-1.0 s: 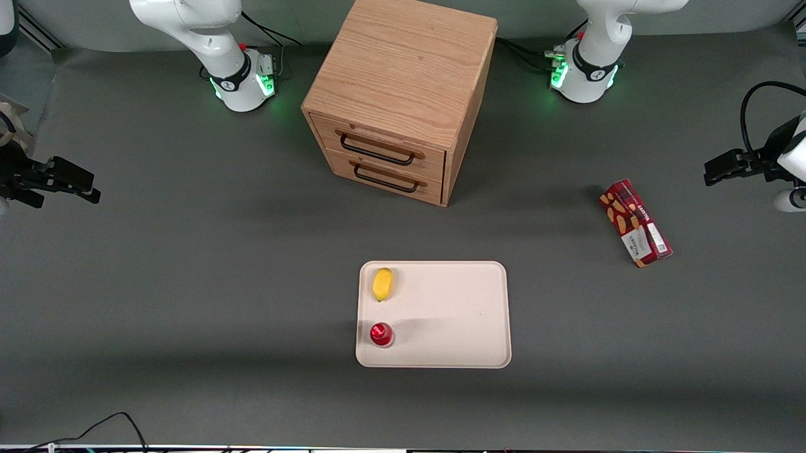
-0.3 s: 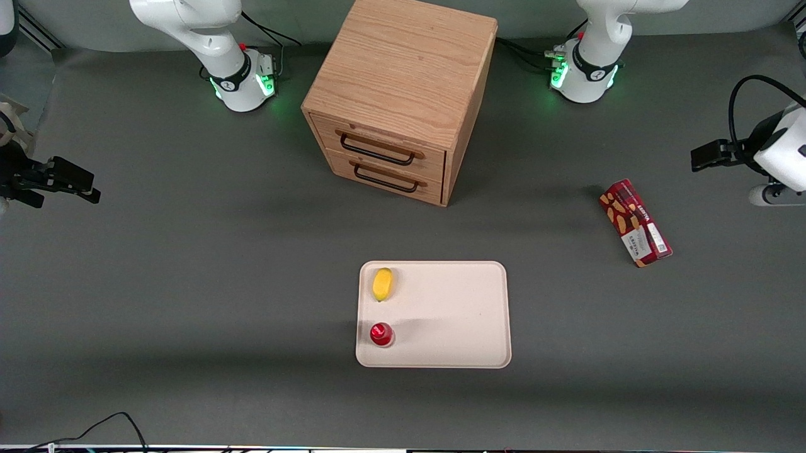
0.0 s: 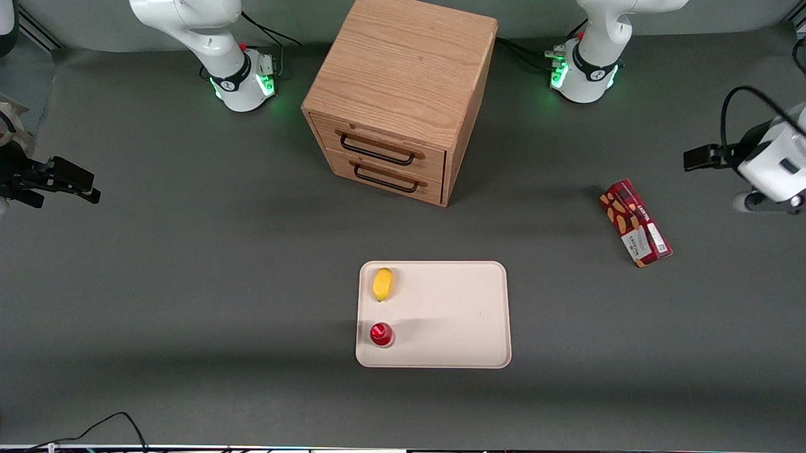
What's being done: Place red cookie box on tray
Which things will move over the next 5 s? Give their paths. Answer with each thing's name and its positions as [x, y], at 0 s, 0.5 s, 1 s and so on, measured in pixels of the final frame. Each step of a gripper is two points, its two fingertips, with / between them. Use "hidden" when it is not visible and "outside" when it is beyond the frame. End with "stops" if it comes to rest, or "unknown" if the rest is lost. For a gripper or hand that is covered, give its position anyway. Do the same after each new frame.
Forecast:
red cookie box: [636, 224] [636, 224] [636, 224] [636, 224] [634, 225] [646, 216] [690, 179] [660, 174] [535, 223] [489, 278] [484, 299]
gripper: [688, 166]/[742, 165] [645, 205]/[688, 200] [630, 221]/[666, 215] [621, 233]/[653, 227] [626, 232]/[636, 230] [638, 226]/[643, 225] [687, 188]/[695, 187] [662, 180]/[670, 179] [529, 231]/[536, 228] [491, 287]/[497, 284] [483, 307]/[488, 305]

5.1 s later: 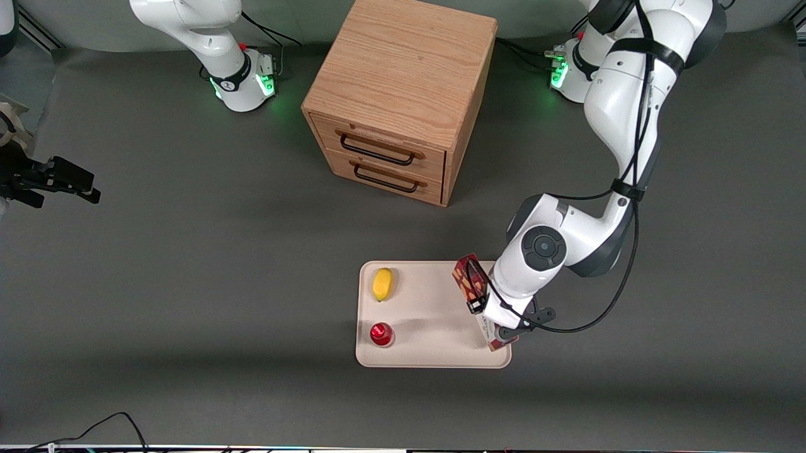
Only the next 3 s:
gripper: [484, 309]/[489, 307] [480, 313]/[485, 310] [475, 315]/[493, 308] [474, 310]/[506, 296] [495, 265]/[534, 251] [613, 228]/[662, 226] [698, 166]/[753, 168]

